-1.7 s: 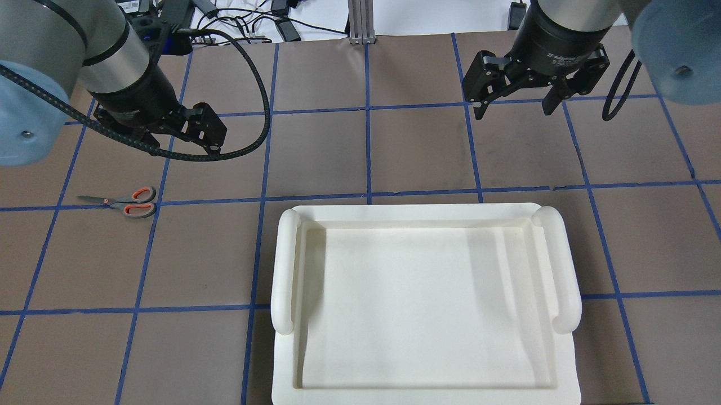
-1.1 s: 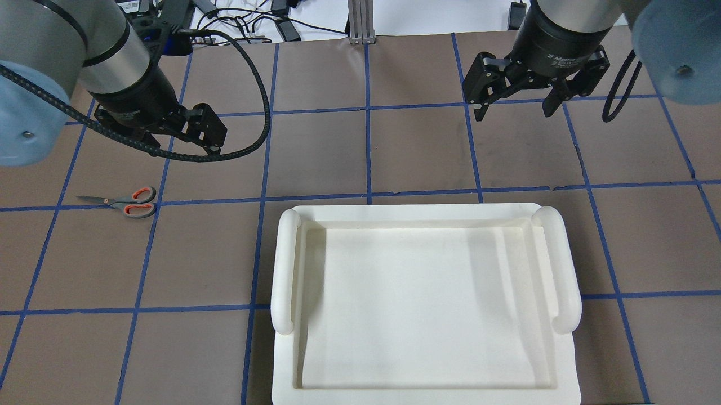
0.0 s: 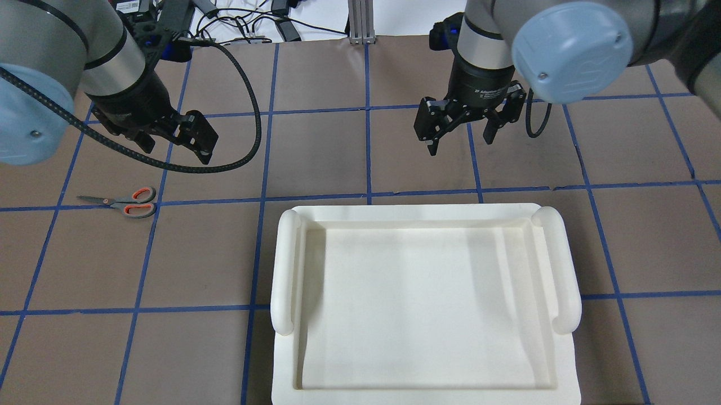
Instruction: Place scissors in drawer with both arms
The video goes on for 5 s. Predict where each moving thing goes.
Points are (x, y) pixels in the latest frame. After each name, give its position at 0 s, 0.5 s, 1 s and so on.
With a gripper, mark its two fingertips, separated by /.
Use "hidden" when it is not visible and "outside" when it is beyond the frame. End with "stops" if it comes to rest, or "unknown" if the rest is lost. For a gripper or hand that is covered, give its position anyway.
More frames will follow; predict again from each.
robot's left gripper: (155, 150)/(207, 159) (139, 157)/(184, 171) (119, 168)/(154, 187) (110, 159)/(130, 187) (110, 158)/(113, 192) (119, 157)/(109, 193) (120, 181)/(103, 213) (124, 188)/(107, 219) (129, 193)/(113, 221) (125, 201)/(118, 212) (123, 198)/(116, 209)
robot's right gripper: (436, 149)/(488, 140) (412, 169)/(444, 144) (399, 188)/(411, 156) (407, 205)/(409, 174) (403, 217)/(402, 187) (406, 225)/(403, 194) (407, 228)/(403, 198) (407, 216)/(404, 196) (407, 195)/(404, 177) (406, 180)/(402, 162) (401, 163)/(397, 146)

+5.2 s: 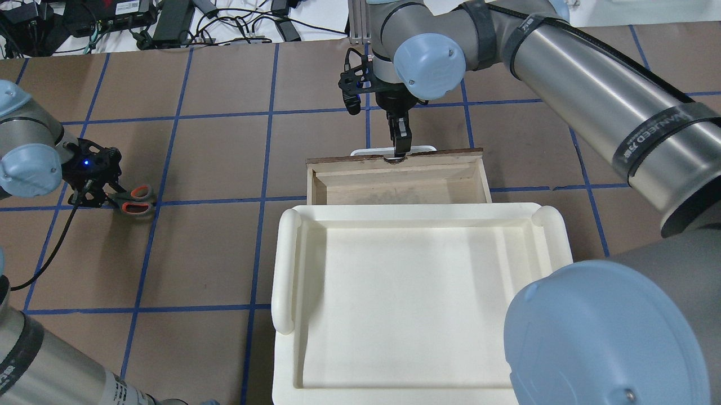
orange-handled scissors: (122, 199) (119, 190) (119, 175) (131, 149) (166, 136) (236, 139) (299, 146) (339, 164) (373, 181) (383, 192) (391, 200)
robot's left gripper: (123, 196)/(117, 207) (121, 187)/(114, 198) (121, 170)/(114, 182) (127, 146)/(120, 158) (161, 131)/(155, 145) (231, 132)/(226, 146) (299, 142)/(294, 156) (341, 160)/(337, 175) (367, 178)/(365, 193) (378, 193)/(376, 207) (390, 198)/(388, 212)
robot's right gripper: (400, 157)/(397, 139) (402, 145)/(398, 127) (405, 138)/(401, 119) (411, 128)/(408, 98) (430, 113)/(436, 72) (472, 137)/(499, 95) (504, 147)/(556, 117) (522, 141)/(583, 120) (525, 138)/(591, 121) stops

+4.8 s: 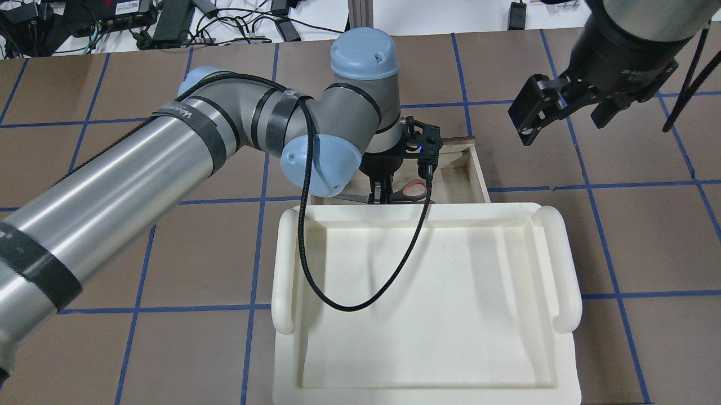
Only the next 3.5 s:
robot's left gripper: (386, 197)/(385, 211) (393, 201)/(392, 215) (393, 200)/(393, 220) (381, 160)/(382, 196) (309, 120)/(316, 154) (228, 96)/(257, 128) (181, 110)/(232, 123) (174, 127)/(230, 131)

